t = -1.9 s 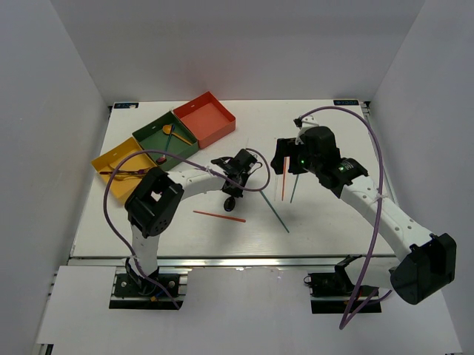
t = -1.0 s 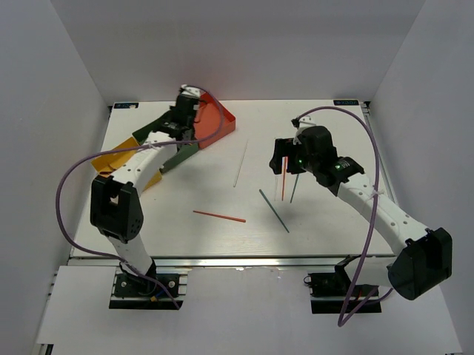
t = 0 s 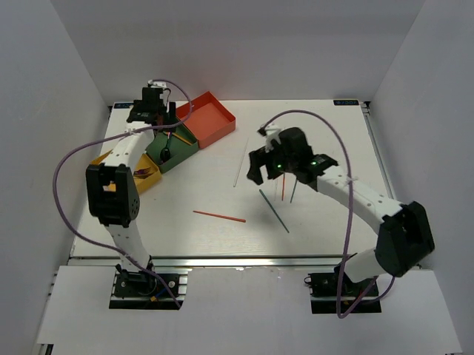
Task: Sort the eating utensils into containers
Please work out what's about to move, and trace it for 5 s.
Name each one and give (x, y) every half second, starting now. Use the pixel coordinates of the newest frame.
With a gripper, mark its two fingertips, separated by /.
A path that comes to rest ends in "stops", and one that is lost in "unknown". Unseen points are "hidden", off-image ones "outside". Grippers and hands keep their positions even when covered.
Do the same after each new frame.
orange chopstick: (219, 216) (219, 216) (219, 216) (223, 207) (220, 149) (224, 118) (215, 108) (211, 121) hidden (210, 124) (210, 124)
robot's left gripper: (144, 125)/(167, 126) (114, 157)/(139, 144) (125, 172)/(149, 161) (125, 172)/(149, 161) (125, 172)/(149, 160) (125, 171)/(149, 160) (130, 171)/(154, 161) (132, 173)/(156, 163) (181, 153)/(205, 149) (223, 168)/(239, 170) (233, 171)/(244, 174)
robot's right gripper: (247, 176)/(265, 165) (214, 219)/(222, 200) (211, 217)/(213, 211) (216, 215)/(216, 215) (210, 134)/(210, 134) (223, 114)/(223, 114) (215, 99)/(215, 99) (204, 101)/(218, 108) (257, 82)/(279, 88) (300, 165)/(323, 168) (299, 160)/(323, 162)

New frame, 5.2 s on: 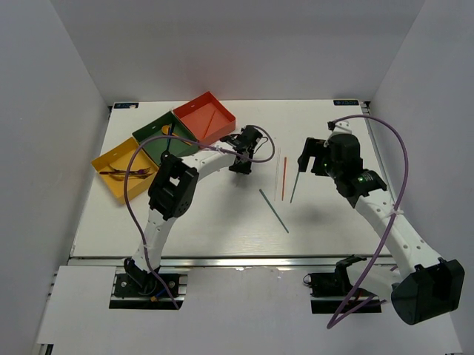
white chopstick: (241, 163) (240, 163) (223, 136) (206, 110) (207, 121) hidden (207, 121) stops
green chopstick: (274, 211) (274, 211) (274, 211) (274, 211) (274, 211) (274, 211) (274, 211) (274, 211) (267, 213) (248, 199) (223, 160)
robot's left gripper: (237, 172)/(243, 173) (238, 173)/(238, 173) (198, 111)/(198, 111) (203, 113)/(204, 113) (195, 113)/(213, 114) (234, 147)/(258, 141) (252, 193)/(274, 186) (257, 199)/(267, 195) (260, 199)/(262, 199) (246, 194)/(246, 194) (217, 119)/(217, 119)
robot's right gripper: (299, 159)/(323, 161) (301, 157)/(325, 159) (302, 157)/(326, 159) (300, 159)/(324, 161) (300, 157)/(324, 159) (315, 159)/(340, 164) (321, 166)/(347, 171) stops

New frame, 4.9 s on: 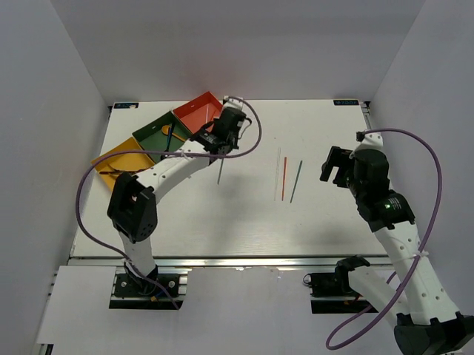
green chopstick: (223, 160) hidden (201, 105) (200, 119) stops
green chopstick: (296, 181) (296, 181) (296, 181) (296, 181) (296, 181) (298, 181) (291, 179) (270, 175) (260, 175) (240, 151) (201, 107)
robot's left gripper: (226, 138)/(226, 138) (195, 88)/(195, 88) (205, 80)/(205, 80) (195, 96)/(215, 98) (177, 86)/(199, 77) (170, 136)/(192, 127) (190, 141)/(209, 133) (255, 164)/(263, 159) (259, 157)/(261, 156) (245, 131)/(246, 131) (202, 87)/(203, 87)
robot's right gripper: (324, 165)/(350, 170) (317, 164)/(342, 167) (313, 164)/(337, 167) (312, 162)/(336, 166) (302, 171)/(320, 175) (297, 174)/(306, 176) (299, 176)/(299, 176) (267, 161)/(267, 161) (256, 165)/(256, 165) (259, 161)/(272, 164) (278, 164)/(296, 166)

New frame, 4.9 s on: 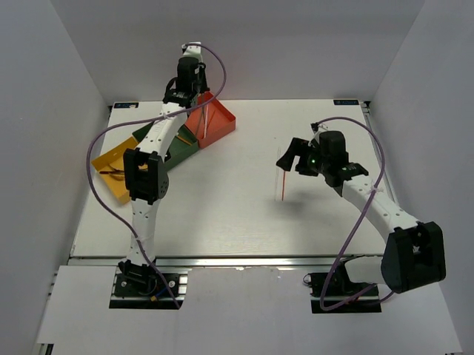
green chopstick: (201, 101) (201, 123) stops
orange chopstick: (284, 178) (284, 178) (284, 178) (284, 178) (286, 181) (274, 174) (261, 174) (226, 120) (211, 110) (211, 118) (212, 119)
robot's left gripper: (202, 81)/(203, 81) (197, 96)/(216, 101) (184, 77)/(208, 78) (171, 93)/(196, 89) (203, 133)/(223, 128) (251, 149)/(264, 146) (258, 147)/(261, 146) (233, 100)/(233, 100) (207, 86)/(207, 86) (196, 91)/(216, 97) (168, 76)/(195, 73)
robot's right gripper: (277, 163)/(295, 166) (281, 165)/(301, 168) (279, 171)/(295, 173) (284, 172)/(289, 173) (292, 175)/(292, 175) (272, 164)/(272, 164) (257, 161)/(257, 161) (274, 153)/(285, 157) (281, 163)/(298, 168) (270, 160)/(290, 164) (265, 169)/(279, 169)

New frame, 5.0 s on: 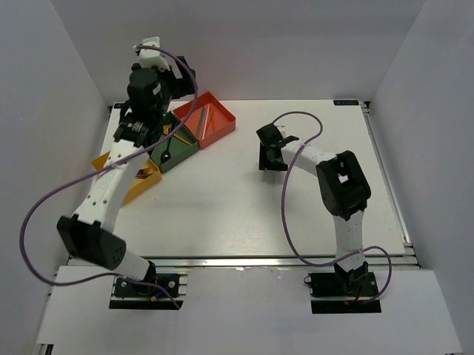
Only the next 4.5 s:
white chopstick: (277, 174) (278, 174) (273, 175) (257, 175) (245, 170) (217, 119) (209, 114) (209, 120) stops
robot's left gripper: (167, 75)/(194, 72) (180, 115)/(203, 109) (220, 150)/(230, 142) (242, 148)/(249, 143) (247, 144)/(247, 144) (211, 71)/(211, 71) (210, 92)/(215, 94) (188, 75)/(211, 78) (162, 82)/(188, 75) (113, 175)/(139, 160)
robot's right gripper: (266, 169)/(279, 169) (281, 166)/(282, 166) (275, 173)/(275, 173) (253, 164)/(253, 164) (242, 162)/(244, 162) (277, 156)/(290, 159) (282, 167)/(298, 168) (287, 161)/(306, 162) (300, 156)/(322, 158) (320, 164)/(345, 166)

